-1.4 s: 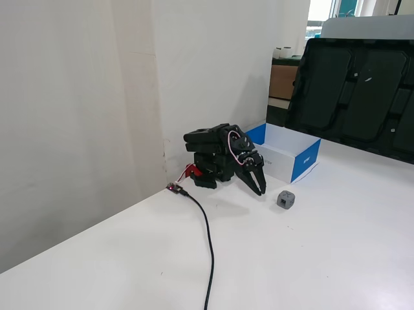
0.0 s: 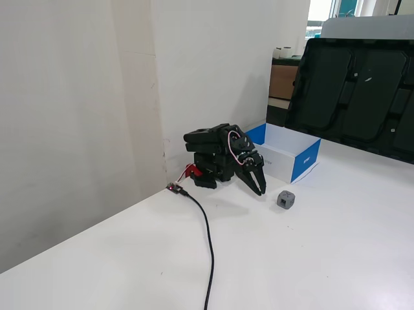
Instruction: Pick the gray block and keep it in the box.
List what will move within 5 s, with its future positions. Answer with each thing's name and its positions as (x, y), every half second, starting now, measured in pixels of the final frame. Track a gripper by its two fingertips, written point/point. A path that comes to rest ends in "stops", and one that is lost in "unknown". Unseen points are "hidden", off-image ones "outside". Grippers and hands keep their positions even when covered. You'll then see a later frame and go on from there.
gray block: (286, 200) (286, 200) (286, 200) (286, 200) (286, 200) (286, 200) (286, 200) (286, 200) (288, 200) (300, 171) (302, 143)
gripper: (262, 195)/(262, 195) (262, 195)/(262, 195) (263, 194)/(263, 194) (268, 181)/(268, 181) (274, 181)/(276, 181) (277, 186)/(288, 189) (279, 194)/(292, 198) (280, 196)/(294, 201) (283, 198)/(292, 201) (298, 178)/(308, 179) (297, 143)/(307, 140)

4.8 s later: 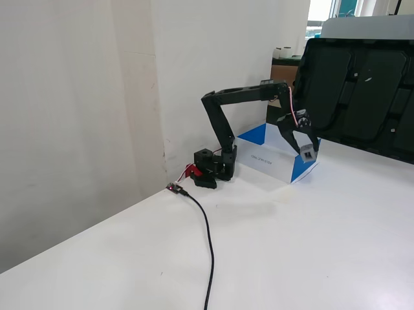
gray block: (308, 153) (294, 129) (283, 129) (283, 129) hidden hidden hidden hidden hidden hidden hidden
gripper: (302, 155)/(312, 153) (288, 132)/(296, 128) (277, 132)/(284, 128) (277, 134)/(284, 129) (279, 135)/(288, 129) (289, 146)/(289, 146) (292, 167)/(292, 167) (277, 187)/(277, 187) (269, 194)/(269, 194) (266, 195)/(266, 195) (262, 195)/(262, 195)

